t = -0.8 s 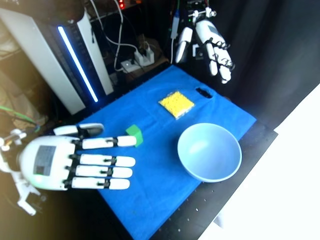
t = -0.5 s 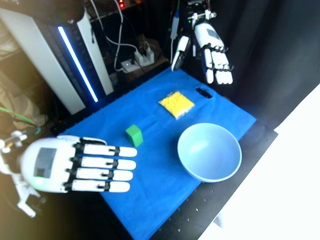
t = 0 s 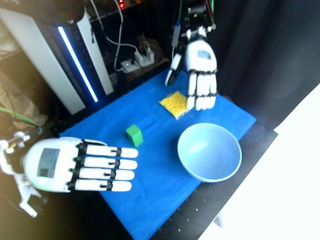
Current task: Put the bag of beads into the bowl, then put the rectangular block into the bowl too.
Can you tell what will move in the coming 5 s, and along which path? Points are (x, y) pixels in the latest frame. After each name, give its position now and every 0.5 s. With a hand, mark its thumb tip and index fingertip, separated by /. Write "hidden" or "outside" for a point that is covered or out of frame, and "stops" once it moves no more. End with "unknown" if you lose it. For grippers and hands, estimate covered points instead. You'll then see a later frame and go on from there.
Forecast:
bag of yellow beads: (177, 104) (177, 104) (192, 115) (207, 126) (207, 151) (206, 157) (206, 157) (206, 157) (206, 157) (206, 157) hidden
green rectangular block: (134, 136) (134, 136) (134, 136) (134, 136) (134, 136) (134, 136) hidden hidden hidden (174, 119) hidden
left robot hand: (107, 145)/(138, 153) (106, 145)/(138, 150) (109, 144)/(140, 151) (112, 144)/(142, 151) (114, 140)/(144, 147) (118, 126)/(150, 124) (122, 120)/(156, 121) (132, 119)/(160, 116) (143, 118)/(163, 110) (166, 117)/(181, 103) (210, 134)/(236, 124)
right robot hand: (167, 85)/(190, 109) (170, 91)/(184, 116) (190, 105)/(206, 124) (210, 119)/(227, 132) (202, 121)/(238, 149) (180, 90)/(210, 108) (171, 80)/(199, 92) (170, 79)/(198, 91) (170, 79)/(198, 91) (168, 79)/(197, 92) (169, 82)/(197, 95)

